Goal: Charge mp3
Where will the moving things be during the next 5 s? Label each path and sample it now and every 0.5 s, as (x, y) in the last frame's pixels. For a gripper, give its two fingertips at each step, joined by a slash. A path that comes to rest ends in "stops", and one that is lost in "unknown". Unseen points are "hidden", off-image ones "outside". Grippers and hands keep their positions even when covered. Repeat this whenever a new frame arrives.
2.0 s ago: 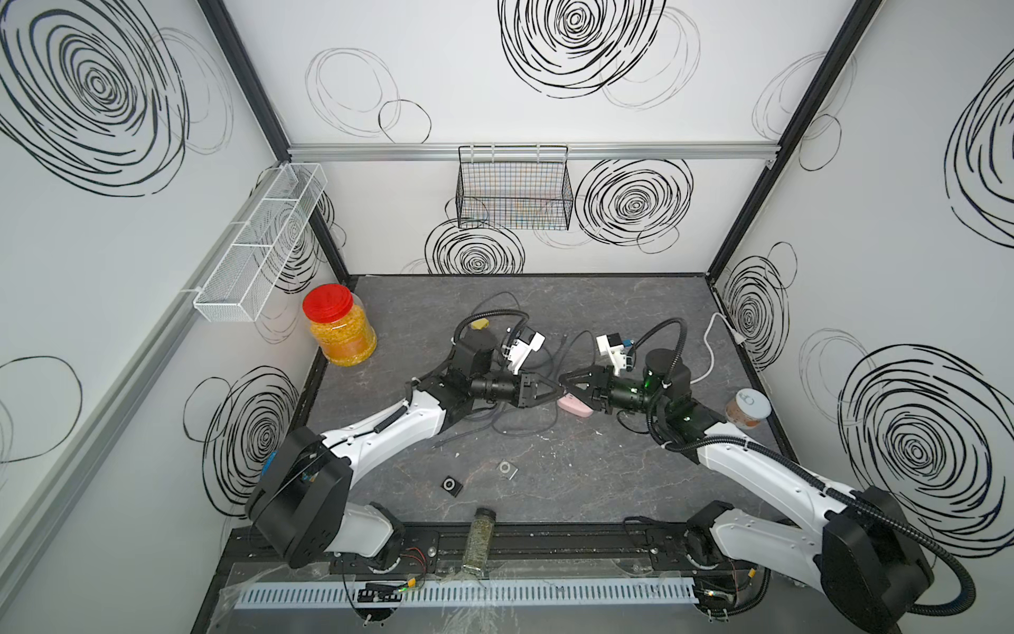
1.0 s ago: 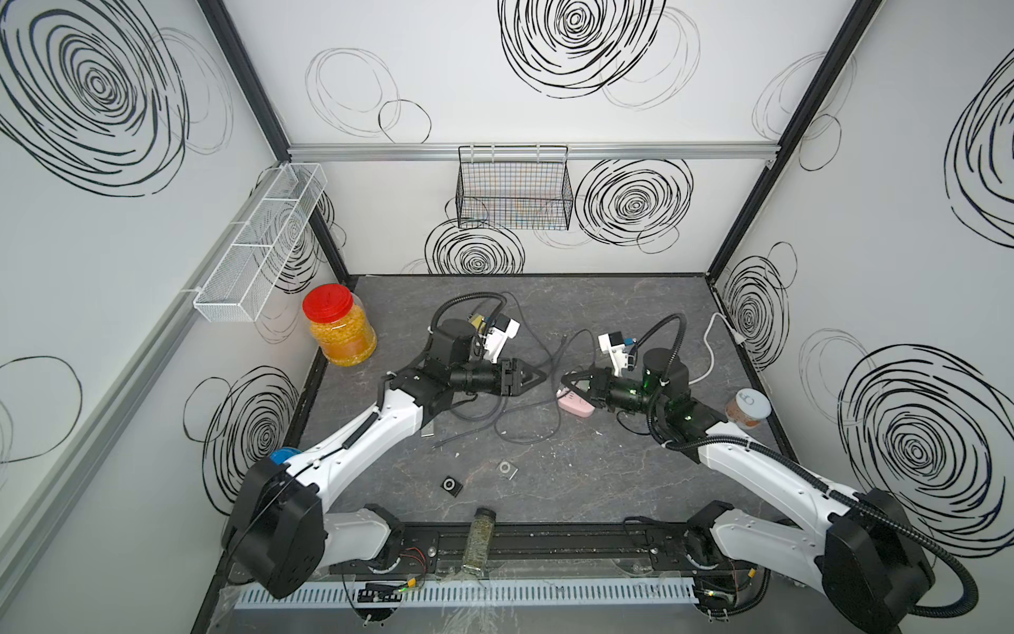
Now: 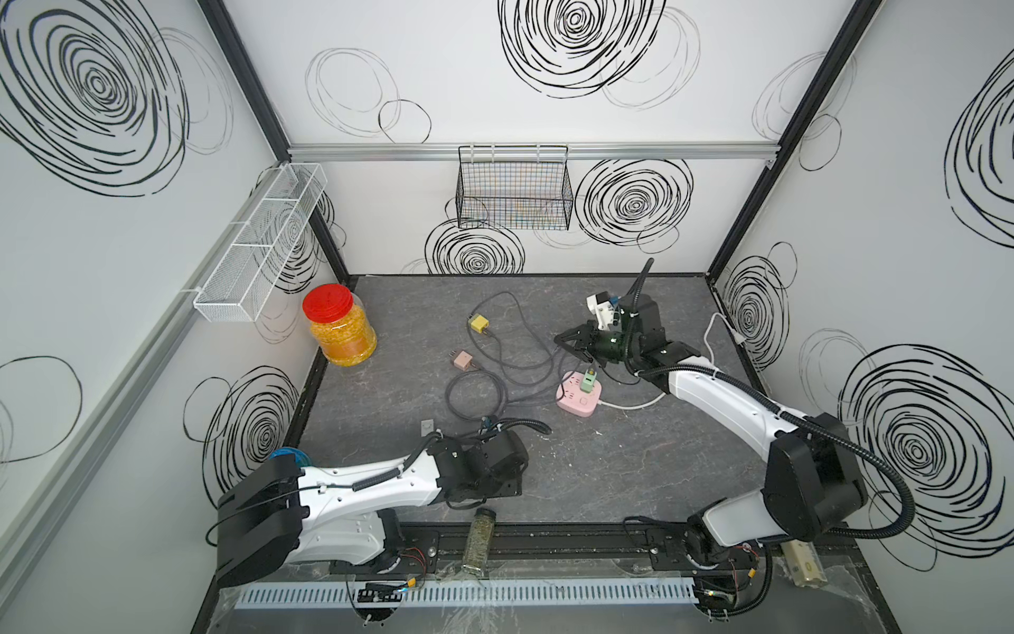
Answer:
left gripper: (517, 474)/(505, 482) (519, 471)/(508, 480) (524, 467)/(512, 476) (527, 466)/(516, 475) (530, 472)/(518, 481) (532, 468)/(518, 476) (530, 467)/(514, 470) (532, 474)/(515, 474) (532, 474)/(516, 474) (532, 446)/(519, 448) (532, 400)/(524, 404)
right gripper: (553, 336)/(556, 341) (560, 335)/(562, 339) (562, 333)/(564, 338) (562, 333)/(564, 338) (562, 333)/(564, 338) (563, 337)/(565, 342) (566, 341)/(568, 346) (570, 346)/(571, 351) (572, 347)/(574, 351) (567, 344)/(568, 349) (557, 340)/(557, 344)

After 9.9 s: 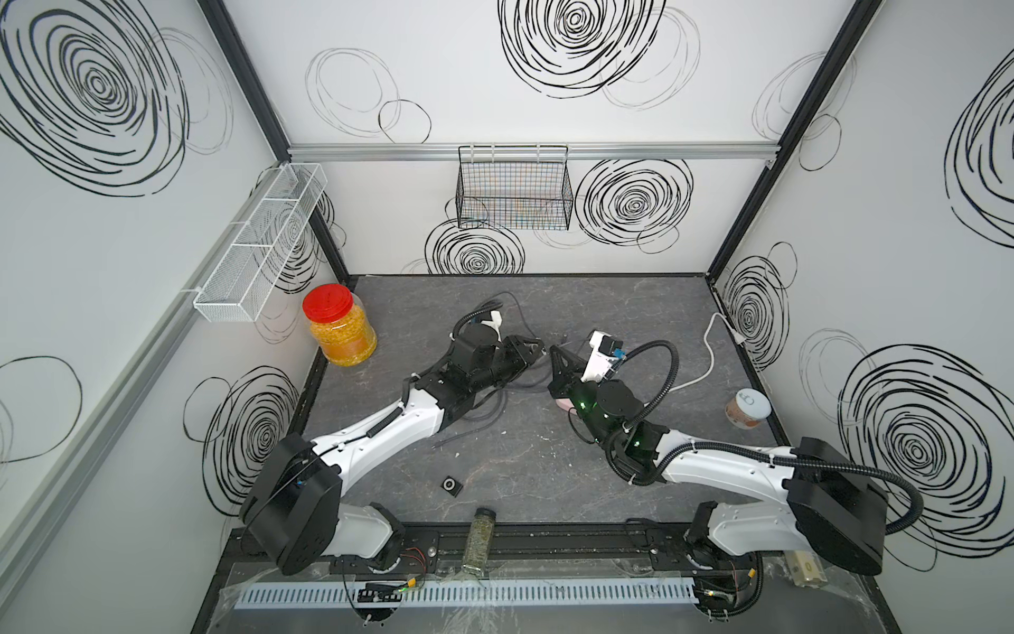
left gripper: (543, 342)/(540, 350) (540, 339)/(537, 347) (537, 336)/(534, 344) (536, 336)/(533, 344) (535, 337)/(532, 345) (533, 340)/(531, 348) (536, 343)/(533, 351) (538, 344)/(534, 352) (539, 346)/(535, 353) (558, 332)/(555, 342) (551, 323)/(548, 332)
right gripper: (553, 346)/(550, 350) (547, 341)/(543, 346) (544, 336)/(541, 341) (542, 337)/(540, 342) (540, 339)/(539, 344) (541, 344)/(539, 349) (545, 344)/(542, 349) (545, 345)/(542, 350) (543, 346)/(542, 350) (533, 370)/(528, 382) (554, 361)/(551, 374)

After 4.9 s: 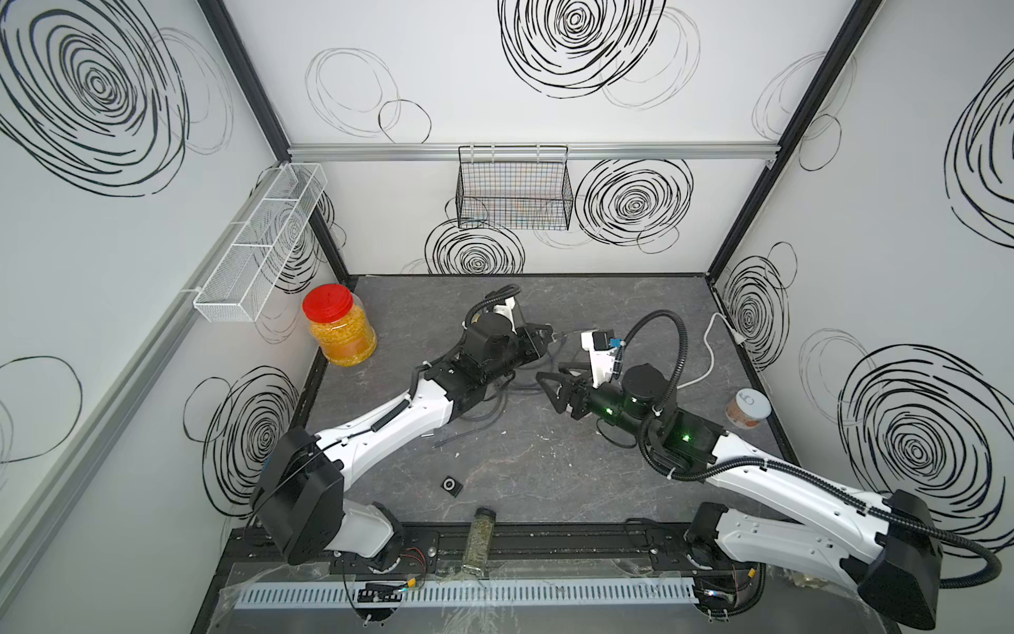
small silver mp3 player: (551, 336) (542, 301) (550, 267) (596, 236) (639, 247) (633, 285) (612, 277) (599, 265) (607, 250) (623, 244) (610, 227)
grey cable of green charger: (556, 363) (565, 350) (577, 334) (600, 319) (619, 324) (616, 336) (611, 333) (603, 330) (605, 327) stops
left gripper: (553, 330)/(550, 339) (543, 296)/(541, 306) (550, 262)/(548, 271) (597, 231)/(594, 241) (640, 242)/(637, 252) (633, 281)/(632, 290) (612, 272)/(610, 282) (599, 260)/(597, 269) (607, 246)/(605, 255) (623, 239)/(621, 249) (610, 222)/(608, 232)
right gripper: (540, 371)/(537, 382) (607, 321)/(608, 341) (650, 299)/(656, 321) (665, 315)/(675, 333) (691, 325)/(703, 344) (709, 329)/(719, 348) (705, 328)/(715, 347) (695, 320)/(706, 340) (679, 315)/(692, 335) stops

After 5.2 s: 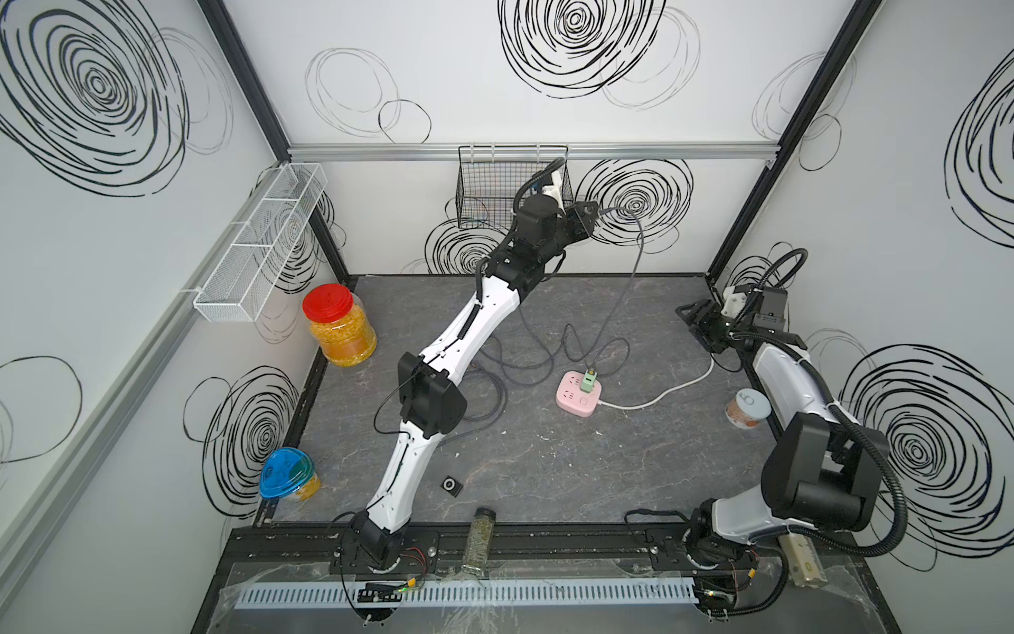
small silver mp3 player: (597, 212) (627, 281) hidden hidden hidden (604, 307) (616, 309) (619, 309) hidden hidden hidden
grey cable of green charger: (600, 317) (616, 334) (621, 340) (618, 340) (616, 339) stops
left gripper: (597, 208)/(596, 217) (627, 277)/(625, 286) (632, 307)/(631, 317) (622, 311)/(621, 321) (611, 315)/(611, 326) (606, 313)/(606, 326) (595, 278)/(596, 293) (557, 302)/(559, 320) (516, 318)/(522, 328) (483, 325)/(494, 328) (480, 326)/(491, 328)
right gripper: (677, 309)/(691, 330) (688, 318)/(700, 338) (681, 325)/(692, 343) (661, 331)/(673, 348) (642, 337)/(654, 352) (642, 338)/(655, 353) (661, 339)/(673, 355) (652, 328)/(663, 344) (611, 319)/(619, 332) (572, 312)/(577, 324) (566, 312)/(572, 324)

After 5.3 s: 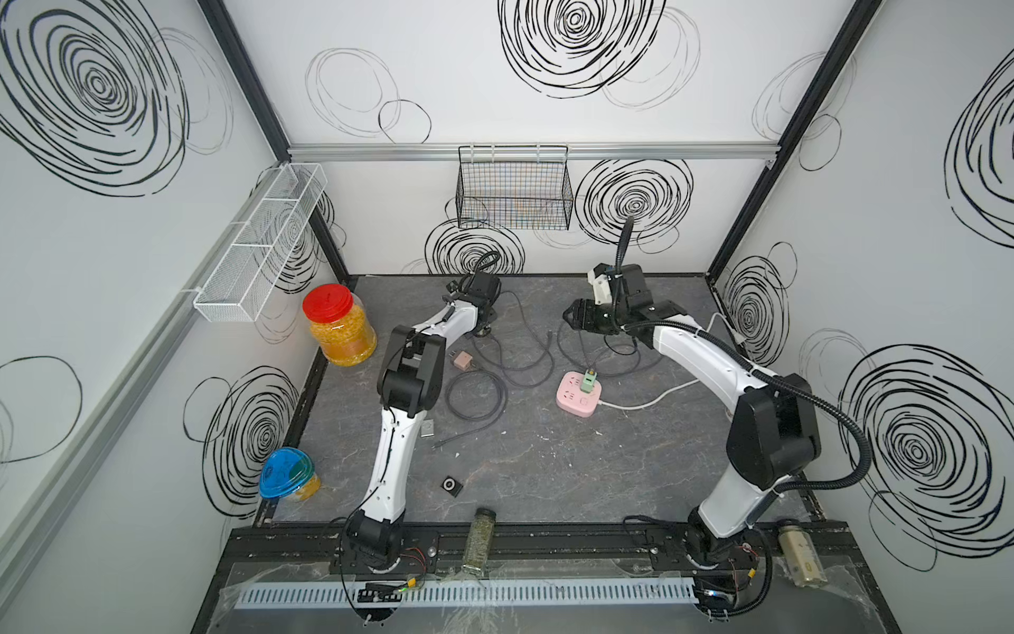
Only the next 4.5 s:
yellow charger plug: hidden (486, 333) (494, 333) (504, 334) (512, 335) (518, 334) (521, 320) (520, 339) (521, 350) (522, 351)
left gripper: (479, 327)/(490, 328) (481, 331)/(491, 328) (490, 334)/(498, 327) (499, 336)/(505, 327) (507, 338)/(512, 329) (513, 337)/(518, 327) (478, 326)/(477, 310) (469, 350)/(473, 330) (493, 366)/(500, 348) (519, 372)/(523, 359)
right gripper: (562, 312)/(569, 325) (553, 316)/(561, 327) (529, 326)/(535, 337) (515, 334)/(520, 345) (513, 339)/(517, 350) (513, 340)/(517, 350) (521, 319)/(519, 331) (526, 334)/(524, 347) (528, 343)/(526, 356) (530, 344)/(528, 357)

